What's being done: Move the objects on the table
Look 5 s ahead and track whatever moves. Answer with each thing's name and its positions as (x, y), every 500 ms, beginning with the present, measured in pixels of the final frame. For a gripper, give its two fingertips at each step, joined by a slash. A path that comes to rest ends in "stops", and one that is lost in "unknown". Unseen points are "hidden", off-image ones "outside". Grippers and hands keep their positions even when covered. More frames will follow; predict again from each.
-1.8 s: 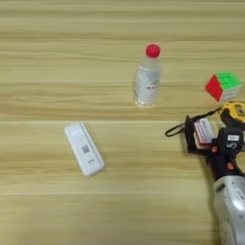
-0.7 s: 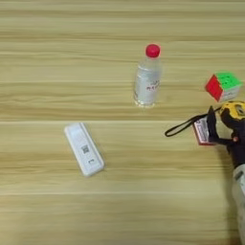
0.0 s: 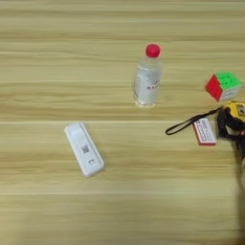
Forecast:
yellow and black tape measure: (237, 116) (238, 116) (237, 116) (225, 113) (185, 115) (152, 123) stops
black robot gripper: (222, 108)/(243, 108) (220, 104)/(243, 105) (220, 104)/(243, 105) (206, 102)/(234, 101) (164, 107)/(196, 100) (132, 120)/(161, 109) (132, 118)/(162, 106) (151, 101)/(186, 90) (184, 90)/(220, 83) (211, 88)/(243, 87) (210, 90)/(243, 87)

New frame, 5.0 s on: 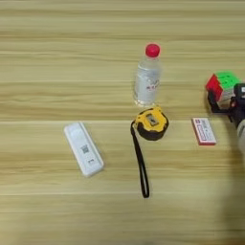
Rubik's cube: (224, 87) (223, 87) (221, 85) (204, 87) (188, 89) (177, 91) (175, 92) stops
black robot gripper: (210, 90)/(243, 87) (209, 88)/(238, 83) (209, 85)/(235, 80) (194, 88)/(219, 82) (179, 90)/(203, 85) (169, 93)/(193, 87) (168, 95)/(198, 87) (172, 102)/(206, 94) (177, 113)/(211, 107) (182, 124)/(217, 120) (184, 125)/(214, 122)

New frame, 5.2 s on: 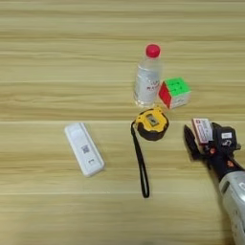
yellow and black tape measure: (152, 124) (152, 124) (152, 124) (152, 124) (152, 124) (152, 124) (152, 124) (152, 124) (152, 124) (153, 123) (155, 120)
small red and white box: (204, 132) (201, 131) (200, 125) (204, 114) (207, 104) (205, 99) stops
black robot gripper: (185, 124)/(212, 122) (188, 123)/(206, 121) (188, 119)/(204, 116) (193, 107)/(208, 106) (198, 97)/(213, 96) (195, 94)/(211, 92) (192, 96)/(216, 93) (186, 104)/(222, 100) (154, 111)/(186, 102) (129, 117)/(159, 104) (138, 116)/(166, 107)

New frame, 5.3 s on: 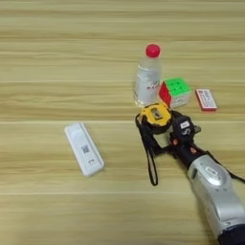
yellow and black tape measure: (156, 118) (158, 118) (160, 118) (180, 120) (201, 123) (205, 125) stops
Rubik's cube: (175, 93) (175, 93) (175, 93) (180, 92) (184, 92) stops
black robot gripper: (144, 116)/(171, 109) (145, 116)/(173, 110) (147, 116)/(174, 110) (167, 117)/(194, 113) (188, 118)/(216, 117) (188, 121)/(221, 119) (190, 112)/(227, 106) (169, 112)/(205, 101) (117, 136)/(147, 116) (86, 160)/(111, 130) (77, 164)/(100, 132)

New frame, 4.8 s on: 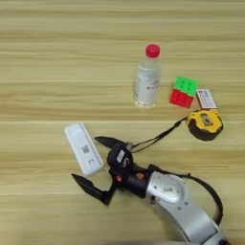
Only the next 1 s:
white remote control: (84, 149) (83, 140) (85, 136)
black robot gripper: (72, 174)/(95, 138) (84, 150)/(109, 122) (97, 145)/(120, 120)

